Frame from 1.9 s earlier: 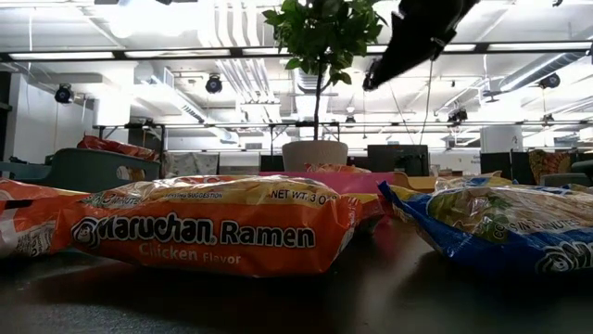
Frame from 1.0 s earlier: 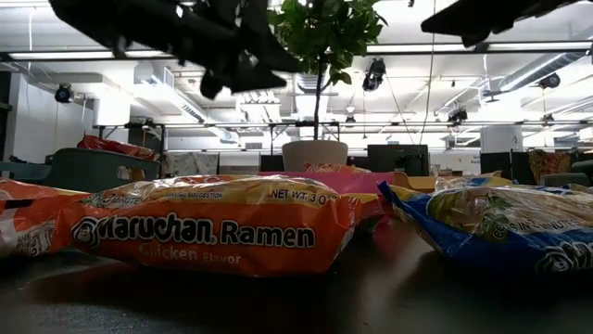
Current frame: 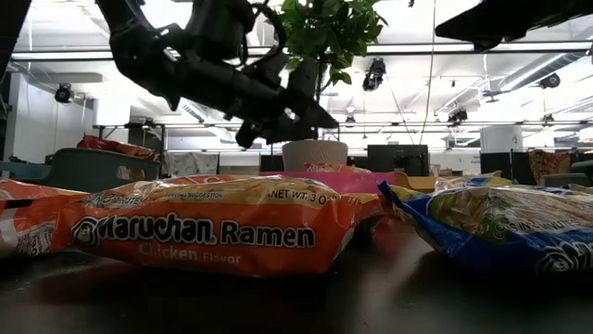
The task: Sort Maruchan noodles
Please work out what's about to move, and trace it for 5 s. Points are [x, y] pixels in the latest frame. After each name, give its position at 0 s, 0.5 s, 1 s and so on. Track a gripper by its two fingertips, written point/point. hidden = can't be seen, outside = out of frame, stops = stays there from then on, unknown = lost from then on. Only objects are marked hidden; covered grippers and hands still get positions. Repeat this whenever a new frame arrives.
orange chicken ramen packet: [335, 180] [335, 180] [335, 180] [335, 180] [335, 181] [337, 171] [337, 156] [339, 153] stops
left gripper: [339, 125]/[313, 142] [325, 151]/[304, 166] [329, 157]/[304, 167] [328, 163]/[309, 169] [326, 169]/[313, 171] [324, 152]/[317, 155] [335, 122]/[332, 126] [337, 119]/[334, 124] [340, 116]/[337, 122] stops
right gripper: [435, 30]/[438, 36] [435, 31]/[438, 36] [435, 31]/[438, 36] [435, 31]/[438, 36] [435, 31]/[438, 36] [435, 31]/[438, 36] [414, 49]/[419, 55] [388, 77]/[394, 84] [362, 105]/[368, 113] [355, 123]/[361, 130] [353, 135]/[358, 140]

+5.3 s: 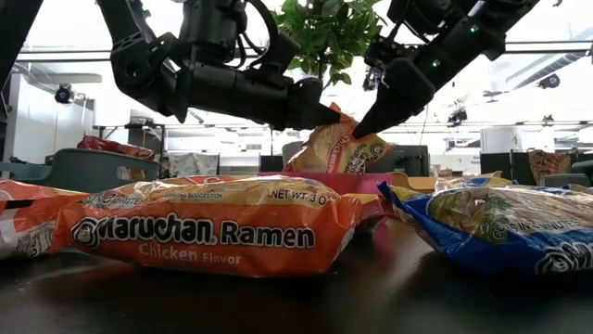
orange chicken ramen packet: [337, 150] [335, 150] [348, 144] [350, 159] [352, 170] [356, 172] stops
left gripper: [341, 116]/[338, 122] [339, 116]/[336, 121] [324, 122]/[302, 131] [306, 117]/[292, 122] [296, 113]/[286, 115] [297, 111]/[287, 114] [295, 99]/[286, 103] [284, 40]/[276, 55] [278, 35]/[271, 52] [271, 30]/[265, 50] [272, 34]/[266, 50]
right gripper: [351, 134]/[357, 138] [350, 134]/[356, 138] [356, 116]/[361, 119] [351, 139]/[356, 141] [349, 150]/[355, 151] [353, 142]/[364, 142] [361, 125]/[374, 125] [380, 75]/[390, 77] [413, 95]/[428, 99] [446, 116]/[466, 122] [481, 146]/[510, 148]

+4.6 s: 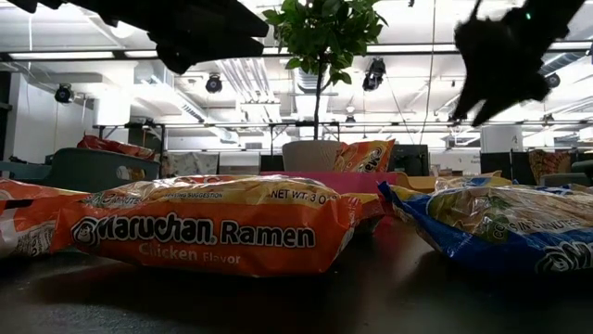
blue ramen packet: [469, 197] [469, 197] [469, 197] [465, 198] [462, 198] [458, 198] [449, 194] [437, 188] [441, 198] [438, 195] [435, 192]
pink bin: [328, 193] [328, 193] [328, 193] [328, 193] [328, 193] [328, 193] [323, 193] [313, 193] stops
left gripper: [270, 29]/[264, 49] [272, 35]/[266, 50] [268, 19]/[261, 29] [256, 1]/[253, 5] [256, 1]/[254, 5] [257, 2]/[254, 6] [258, 2]/[255, 7] [263, 5]/[259, 12] [288, 18]/[280, 31] [317, 35]/[309, 44] [346, 51]/[337, 58]
right gripper: [453, 120]/[473, 126] [487, 152]/[519, 154] [493, 181]/[522, 185] [454, 197]/[508, 200] [449, 197]/[489, 200] [443, 197]/[471, 200] [441, 187]/[458, 191] [451, 163]/[463, 168] [481, 147]/[490, 154] [470, 170]/[482, 176] [459, 193]/[474, 199]

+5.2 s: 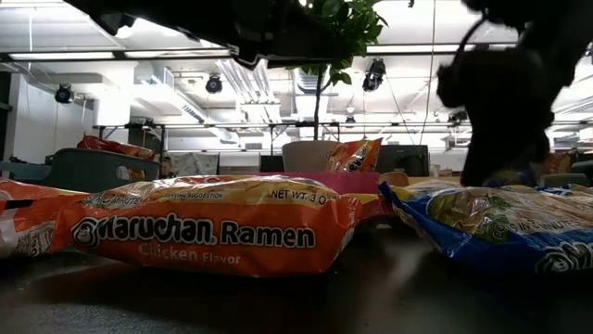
blue ramen packet: [468, 194] [474, 198] [474, 198] [474, 198] [474, 198] [470, 194] [466, 190] [458, 173] [440, 108] [460, 94] [464, 125]
left gripper: [347, 50]/[337, 58] [393, 83]/[380, 91] [423, 143]/[408, 149] [416, 188]/[388, 200] [414, 198]/[395, 210] [414, 188]/[399, 198] [414, 178]/[403, 186] [400, 143]/[391, 150] [331, 29]/[318, 38] [271, 10]/[267, 19] [264, 13]/[260, 22]
right gripper: [460, 183]/[473, 187] [482, 149]/[494, 154] [484, 160]/[507, 164] [462, 176]/[515, 188] [447, 171]/[508, 184] [438, 175]/[495, 183] [430, 180]/[483, 182] [428, 168]/[471, 169] [445, 99]/[465, 114] [448, 88]/[465, 88] [455, 128]/[461, 122]

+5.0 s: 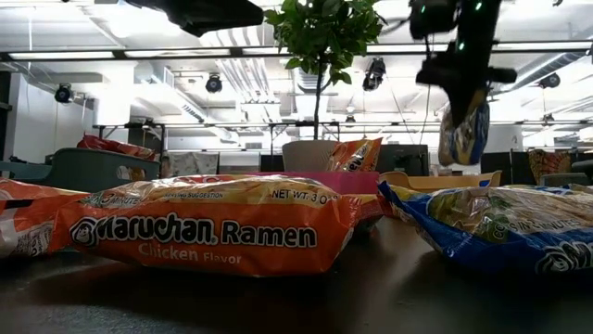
blue ramen packet: [464, 125] [461, 161] [465, 174] stops
left gripper: [264, 13]/[260, 22] [264, 16]/[260, 25] [264, 18]/[260, 27] [261, 22]/[257, 32] [249, 39]/[246, 52] [224, 44]/[223, 59] [201, 112]/[184, 123] [178, 181]/[145, 186] [175, 197]/[143, 201] [185, 179]/[164, 185] [195, 161]/[185, 168]
right gripper: [455, 128]/[461, 122] [451, 161]/[458, 158] [455, 172]/[461, 167] [455, 159]/[473, 152] [441, 118]/[455, 118] [417, 90]/[424, 101] [415, 91]/[421, 103] [413, 92]/[418, 104] [401, 82]/[405, 96] [383, 64]/[384, 81] [365, 47]/[364, 67]

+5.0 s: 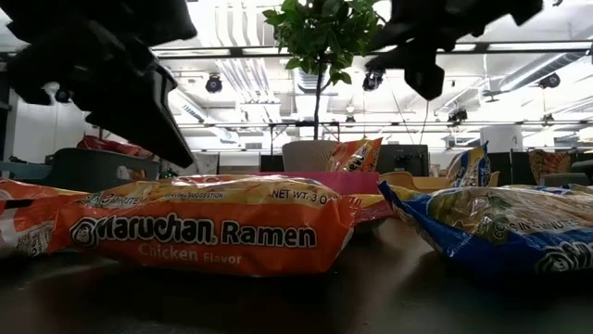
orange ramen packet with white label: [19, 219] [19, 219] [19, 219] [17, 220] [16, 222] [15, 224] [14, 224] [12, 225] [6, 225] hidden hidden
pink and cream ramen packet: hidden hidden hidden hidden hidden hidden hidden hidden hidden [200, 183] [208, 200]
left gripper: [195, 161]/[185, 168] [179, 182]/[162, 187] [163, 202]/[139, 206] [169, 195]/[149, 199] [181, 180]/[168, 186] [194, 166]/[187, 173] [168, 200]/[155, 204] [164, 205]/[148, 209] [175, 190]/[159, 197] [153, 196]/[131, 212] [156, 202]/[134, 213]
right gripper: [365, 47]/[364, 67] [312, 70]/[327, 98] [258, 93]/[289, 129] [243, 112]/[276, 146] [237, 130]/[269, 159] [231, 148]/[262, 173] [233, 149]/[263, 174] [230, 147]/[262, 174] [231, 148]/[263, 173] stops

